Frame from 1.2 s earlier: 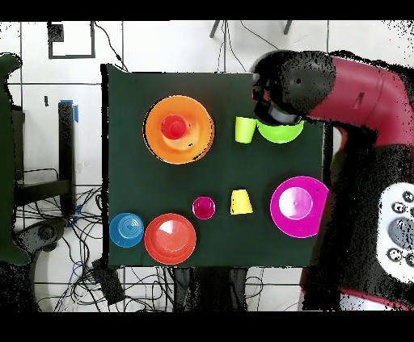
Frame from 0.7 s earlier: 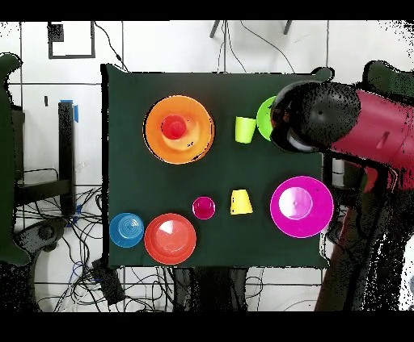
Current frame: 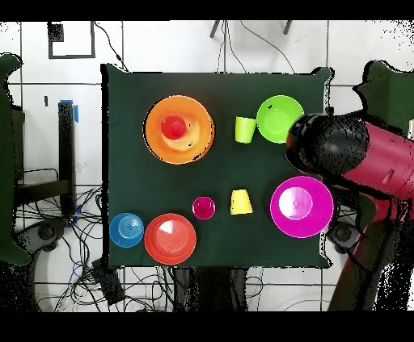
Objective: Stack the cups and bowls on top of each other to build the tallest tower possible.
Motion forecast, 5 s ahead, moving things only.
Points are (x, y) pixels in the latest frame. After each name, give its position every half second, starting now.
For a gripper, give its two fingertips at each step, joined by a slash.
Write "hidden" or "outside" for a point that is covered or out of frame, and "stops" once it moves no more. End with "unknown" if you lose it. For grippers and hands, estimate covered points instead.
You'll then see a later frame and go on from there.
gripper: (317, 129)/(331, 140) (318, 135)/(332, 146) (320, 137)/(333, 148) (317, 139)/(330, 150) (313, 141)/(324, 151) (310, 144)/(321, 154) (302, 147)/(312, 157) (278, 147)/(284, 160) (276, 146)/(279, 160) (288, 149)/(290, 163) (302, 155)/(304, 168)

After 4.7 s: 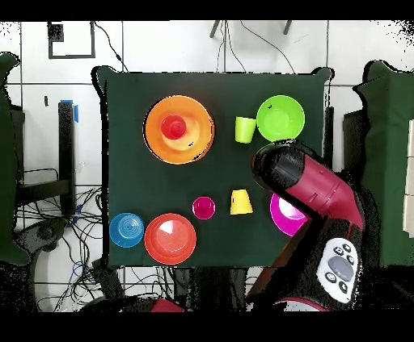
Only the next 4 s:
gripper: (290, 150)/(293, 164) (303, 155)/(305, 169) (302, 158)/(304, 171) (300, 157)/(303, 170) (302, 157)/(305, 169) (301, 156)/(305, 168) (301, 158)/(305, 170) (307, 161)/(311, 174) (316, 172)/(320, 185)

